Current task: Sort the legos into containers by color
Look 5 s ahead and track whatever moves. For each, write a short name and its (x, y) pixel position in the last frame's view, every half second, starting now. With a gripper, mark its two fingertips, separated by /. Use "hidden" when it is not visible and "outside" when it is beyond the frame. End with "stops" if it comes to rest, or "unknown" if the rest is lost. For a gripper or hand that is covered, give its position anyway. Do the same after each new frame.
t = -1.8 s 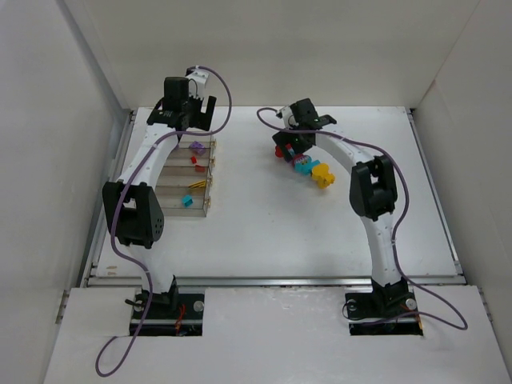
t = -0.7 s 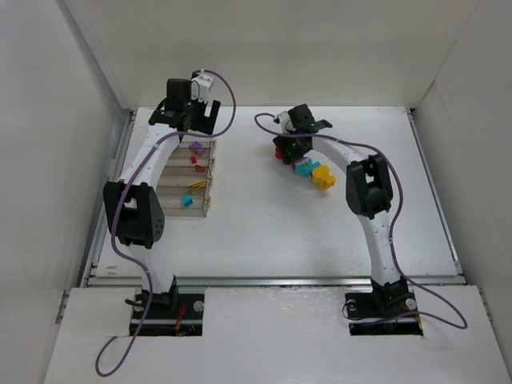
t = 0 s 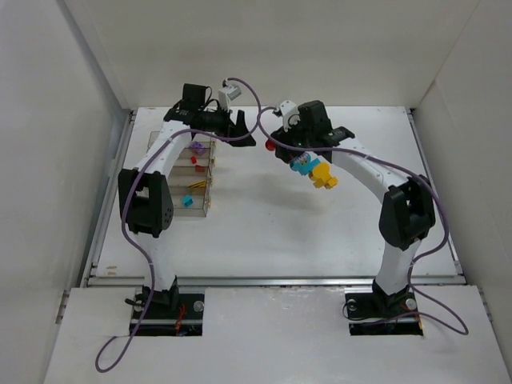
red flower lego: (273, 144) (266, 151) (265, 149) (261, 147) (237, 142) (197, 140) (190, 147) (192, 150) (195, 156) (198, 162) (198, 162)
plain red lego brick: hidden (288, 165) (287, 164) (287, 166) (288, 172) (287, 175) (287, 177) (287, 178) (285, 178) (281, 179) (280, 182)
teal rounded printed lego: (300, 162) (294, 169) (294, 169) (293, 171) (294, 177) (293, 179) (293, 181) (293, 182) (290, 181) (286, 182) (286, 186)
teal rectangular lego brick: (310, 166) (304, 174) (303, 173) (303, 175) (304, 181) (303, 184) (302, 187) (302, 187) (299, 185) (296, 186) (294, 190)
chunky yellow lego: (322, 176) (318, 182) (316, 182) (316, 183) (317, 190) (315, 192) (315, 195) (314, 195) (312, 194) (308, 194) (306, 198)
robot's left gripper: (242, 134)/(256, 143) (254, 135)/(267, 142) (258, 144)/(267, 147) (261, 144)/(264, 144) (226, 138)/(231, 138) (183, 132)/(191, 136) (182, 147)/(189, 151) (186, 151)/(191, 157) (182, 142)/(195, 155) (185, 132)/(200, 145) (192, 131)/(207, 144)
robot's right gripper: (276, 154)/(289, 143) (270, 162)/(283, 151) (267, 159)/(281, 147) (269, 161)/(282, 150) (271, 169)/(284, 158) (270, 174)/(282, 163) (269, 175)/(282, 164) (269, 177)/(281, 166) (269, 177)/(281, 166) (267, 180)/(280, 170) (264, 183)/(282, 170)

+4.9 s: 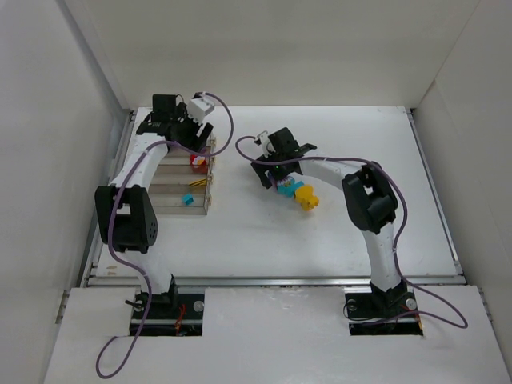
purple rounded printed lego: (273, 177) (273, 177) (273, 177) (273, 176) (275, 173) (274, 163) (270, 153) (262, 155) (262, 154) (254, 151) (246, 149)
plain red lego brick: (280, 182) (280, 182) (280, 182) hidden hidden hidden (275, 161) (268, 163) (267, 162) (260, 158) (251, 156)
teal rounded printed lego: (286, 186) (286, 186) (286, 186) (286, 186) (286, 185) hidden hidden (274, 170) (273, 169) (266, 165) (257, 163)
chunky yellow lego: (306, 198) (306, 198) (306, 198) (305, 199) (306, 199) (306, 194) (304, 189) (299, 190) (299, 189) (300, 190) (300, 196)
robot's left gripper: (190, 131)/(205, 144) (209, 132)/(223, 143) (236, 149)/(249, 156) (236, 151)/(249, 157) (236, 151)/(249, 157) (248, 148)/(259, 158) (258, 145)/(266, 154) (262, 149)/(270, 153) (265, 152)/(267, 153) (255, 147)/(258, 147) (247, 144)/(250, 144)
robot's right gripper: (263, 184)/(281, 170) (272, 169)/(293, 155) (285, 196)/(305, 182) (285, 199)/(304, 185) (287, 196)/(301, 186) (287, 183)/(302, 170) (282, 183)/(296, 170) (276, 182)/(289, 169) (275, 182)/(289, 168) (276, 183)/(290, 169) (278, 187)/(292, 175)

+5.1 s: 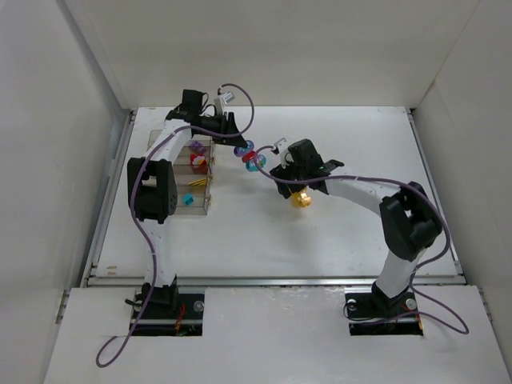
purple rounded printed lego: (244, 149) (239, 144) (241, 143) (242, 145) (242, 146) (245, 147) (236, 139) (206, 126) hidden hidden hidden
teal rectangular lego brick: hidden (286, 184) (276, 171) (275, 170) (275, 170) (275, 170) hidden hidden hidden hidden hidden
robot's left gripper: (243, 144)/(247, 144) (239, 139)/(243, 140) (240, 138)/(245, 139) (245, 139)/(250, 140) (246, 139)/(250, 139) (246, 140)/(250, 141) (235, 132)/(240, 132) (195, 119)/(203, 121) (190, 131)/(198, 134) (189, 128)/(197, 132) (183, 127)/(203, 135)
robot's right gripper: (280, 190)/(294, 179) (278, 189)/(298, 177) (259, 169)/(279, 153) (241, 164)/(259, 148) (243, 161)/(257, 150) (245, 164)/(258, 153) (257, 183)/(270, 173) stops

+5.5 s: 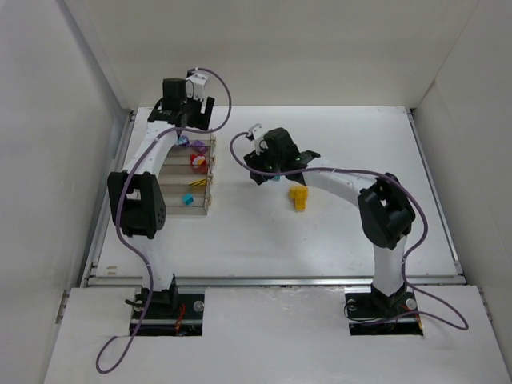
plain red lego brick: hidden (255, 197) (255, 198) (255, 198) (255, 197) (256, 195) (257, 165) (255, 163) (255, 162) (255, 160) (237, 142)
teal rounded printed lego: hidden (262, 199) (265, 201) (265, 201) (265, 201) hidden (268, 168) (267, 169) (266, 168) (266, 167) hidden
robot's left gripper: (186, 114)/(207, 121) (185, 116)/(207, 123) (186, 116)/(207, 123) (186, 116)/(208, 123) (186, 116)/(208, 123) (189, 118)/(211, 125) (222, 132)/(230, 158) (255, 143)/(250, 173) (260, 153)/(256, 175) (257, 158)/(256, 167) (239, 143)/(241, 151)
robot's right gripper: (251, 177)/(264, 166) (248, 204)/(260, 190) (252, 209)/(268, 192) (258, 208)/(273, 191) (259, 208)/(271, 194) (261, 205)/(271, 193) (262, 175)/(272, 161) (261, 176)/(270, 161) (259, 176)/(267, 162) (259, 175)/(268, 161) (273, 179)/(284, 167)

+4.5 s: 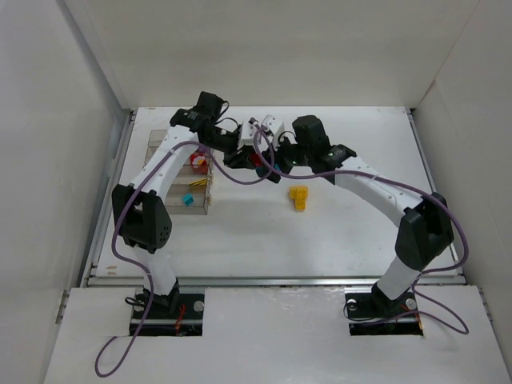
plain red lego brick: (254, 160) (235, 140) (220, 137) hidden hidden (185, 160) stops
teal rounded printed lego: (266, 167) hidden hidden (275, 169) (275, 169) (275, 169) (250, 167) (192, 181) (188, 183) (186, 191) (184, 197)
robot's left gripper: (256, 157)/(256, 166) (234, 139)/(236, 147) (217, 138)/(221, 144) (182, 144)/(189, 148) (179, 147)/(186, 151) (175, 147)/(190, 157) (148, 125)/(171, 129) (104, 139)/(130, 132) (106, 149)/(131, 142) (109, 151)/(134, 145) (113, 153)/(137, 147)
robot's right gripper: (258, 174)/(267, 160) (278, 182)/(288, 171) (279, 183)/(290, 173) (270, 174)/(281, 163) (269, 174)/(281, 163) (270, 175)/(281, 164) (238, 166)/(248, 153) (186, 187)/(195, 178) (179, 194)/(191, 186) (178, 199)/(193, 191) (175, 194)/(194, 182)

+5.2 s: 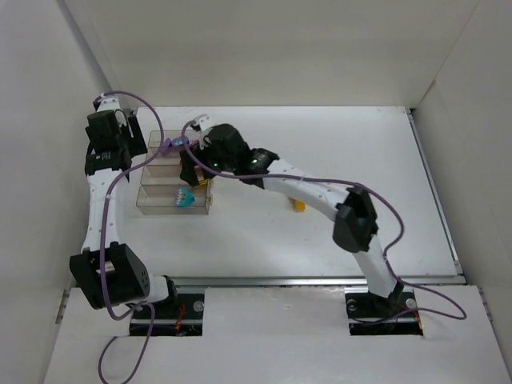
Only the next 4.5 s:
teal rectangular lego brick: hidden (275, 170) (269, 174) (260, 172) (243, 171) (208, 170) (191, 186) (191, 188) (187, 188) (190, 202)
robot's left gripper: (112, 149)/(136, 144) (111, 143)/(136, 138) (113, 144)/(137, 139) (113, 144)/(138, 138) (114, 144)/(139, 138) (115, 143)/(139, 138) (118, 142)/(142, 138) (138, 161)/(157, 169) (178, 186)/(194, 198) (167, 178)/(180, 183)
robot's right gripper: (183, 174)/(204, 161) (286, 155)/(309, 154) (269, 174)/(290, 171) (260, 176)/(277, 174) (249, 165)/(264, 160) (221, 177)/(233, 169) (191, 189)/(204, 178) (192, 193)/(205, 181) stops

